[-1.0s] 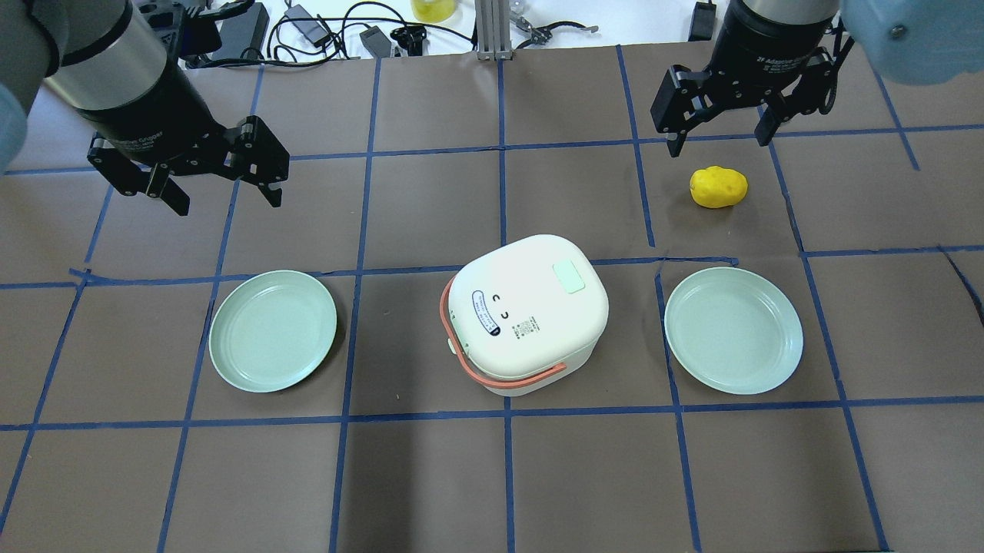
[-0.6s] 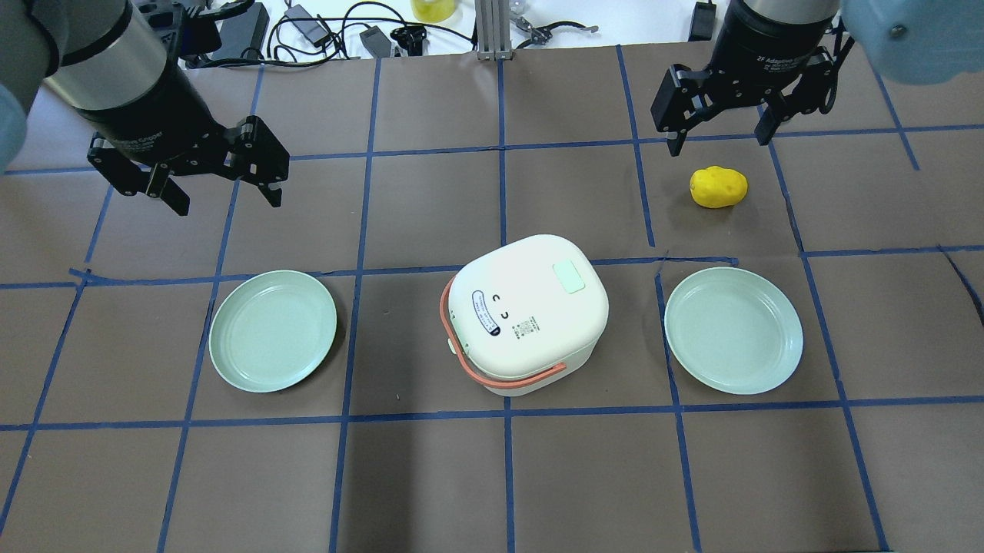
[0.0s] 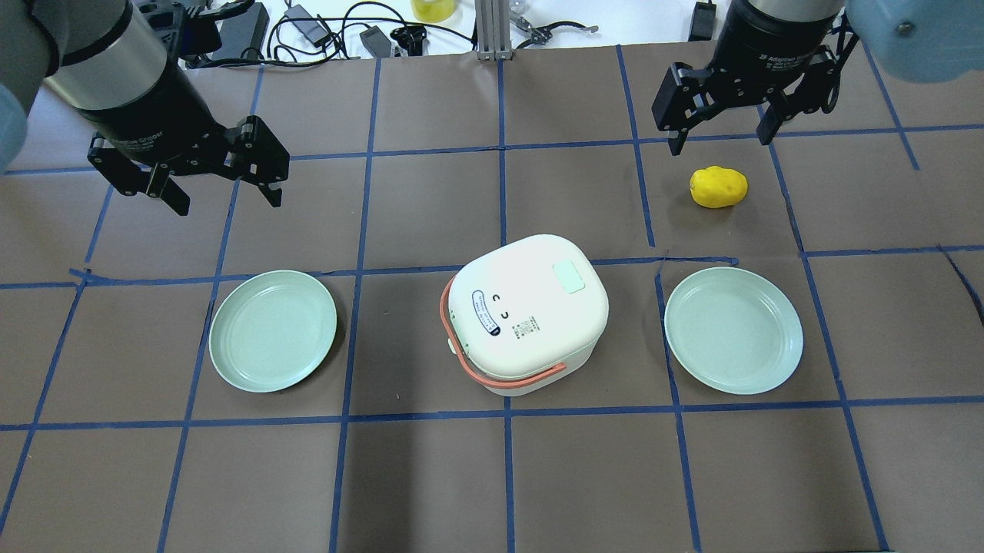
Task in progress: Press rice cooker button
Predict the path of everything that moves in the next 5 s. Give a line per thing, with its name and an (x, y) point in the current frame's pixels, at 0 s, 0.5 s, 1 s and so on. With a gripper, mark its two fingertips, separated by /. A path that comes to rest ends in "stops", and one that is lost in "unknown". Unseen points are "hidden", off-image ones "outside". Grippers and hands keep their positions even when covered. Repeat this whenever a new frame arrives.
robot's right gripper: (677, 148)/(759, 138) (678, 149)/(761, 139) (677, 151)/(760, 142) (678, 156)/(756, 147) (679, 157)/(750, 149) (674, 162)/(733, 157) (659, 182)/(668, 181) (621, 230)/(621, 230) (585, 257)/(585, 257) (578, 276)/(578, 276) (576, 279)/(576, 279)

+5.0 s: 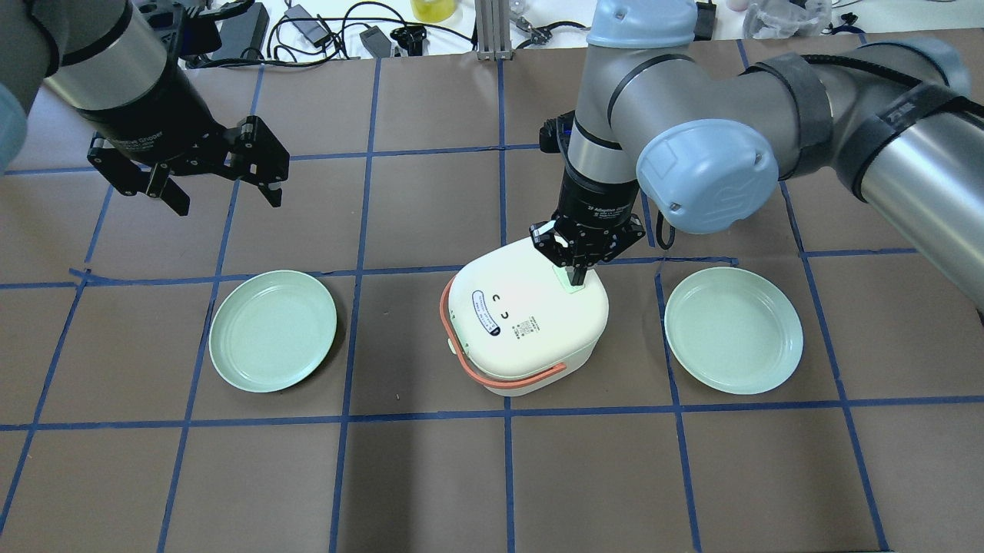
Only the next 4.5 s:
white rice cooker lid: (527, 306) (528, 306) (530, 306) (508, 292) (478, 297) (469, 300) stops
robot's right gripper: (576, 279)/(576, 279) (574, 279)/(574, 279) (569, 267)/(569, 267) (550, 196)/(582, 200) (572, 124)/(653, 135) (651, 105)/(730, 102) (695, 122)/(774, 114) (694, 142)/(775, 136) (681, 142)/(762, 136) (681, 143)/(762, 136)

